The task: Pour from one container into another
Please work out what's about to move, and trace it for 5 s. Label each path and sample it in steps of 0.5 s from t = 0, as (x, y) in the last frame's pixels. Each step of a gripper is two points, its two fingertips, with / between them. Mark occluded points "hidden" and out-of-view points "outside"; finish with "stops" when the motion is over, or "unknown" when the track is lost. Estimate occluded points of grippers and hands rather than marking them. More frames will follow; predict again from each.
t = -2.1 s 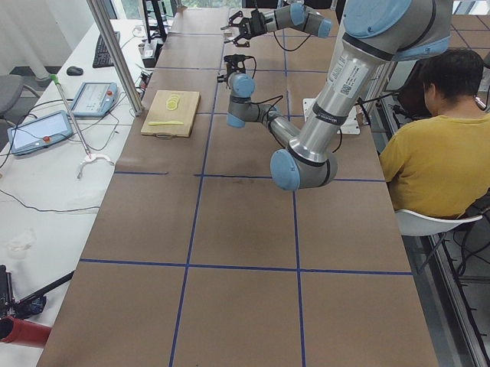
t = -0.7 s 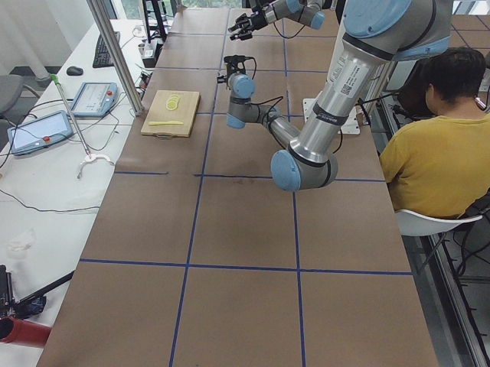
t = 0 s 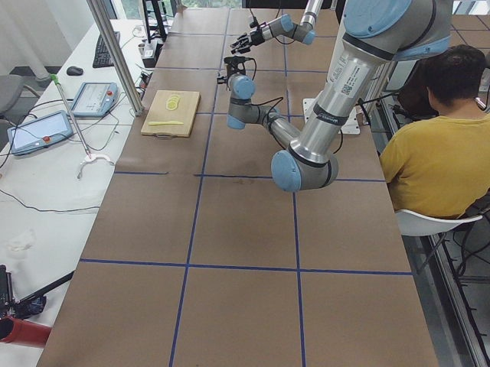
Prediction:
robot's right gripper: (231, 53)/(230, 48) (233, 57)/(233, 52) (234, 58)/(234, 53) (236, 62)/(236, 57) (238, 65)/(238, 60) (239, 66)/(239, 61) (240, 67)/(240, 62) (240, 68)/(240, 61) (242, 69)/(241, 59) (240, 62)/(239, 54) (233, 54)/(233, 45)

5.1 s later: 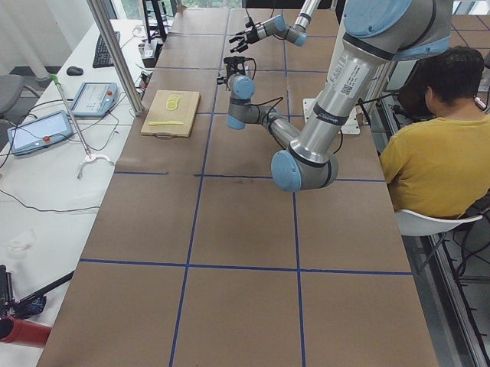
steel jigger: hidden hidden hidden hidden hidden (217, 106) (211, 119) (204, 136) (203, 144) (202, 152) (204, 159)
robot's left gripper: (226, 78)/(230, 78) (226, 79)/(231, 79) (226, 79)/(230, 79) (226, 79)/(230, 79) (220, 86)/(225, 86) (217, 104)/(221, 103) (213, 122)/(218, 120) (199, 139)/(202, 135) (196, 145)/(197, 140) (197, 155)/(197, 151) (201, 167)/(201, 163)
robot's right gripper: (230, 53)/(229, 44) (222, 37)/(221, 29) (225, 15)/(224, 8) outside outside stops

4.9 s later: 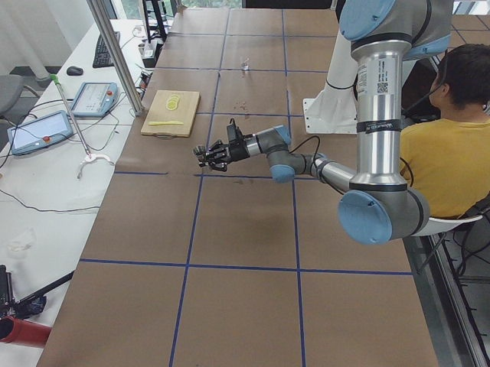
steel jigger: (201, 158) (211, 161) (220, 165) (229, 168) (234, 169) (238, 170) (241, 171) stops
robot's left gripper: (199, 165)/(199, 161) (207, 170)/(206, 166) (216, 175)/(216, 171) (227, 176)/(227, 172) (233, 173)/(233, 170) (236, 175)/(237, 171) (237, 175)/(237, 172) (238, 178)/(239, 170) (240, 180)/(240, 167) (239, 177)/(239, 160) (237, 168)/(238, 150)

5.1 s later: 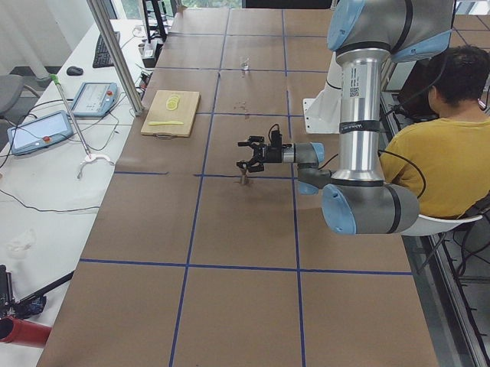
robot's left gripper: (236, 164)/(237, 146) (235, 154)/(240, 137) (235, 135)/(241, 119) (231, 103)/(236, 94) (208, 88)/(217, 83) (159, 102)/(178, 100) (131, 177)/(156, 166) (184, 274)/(199, 249) (209, 291)/(218, 262) (200, 280)/(211, 252) (196, 277)/(209, 250)

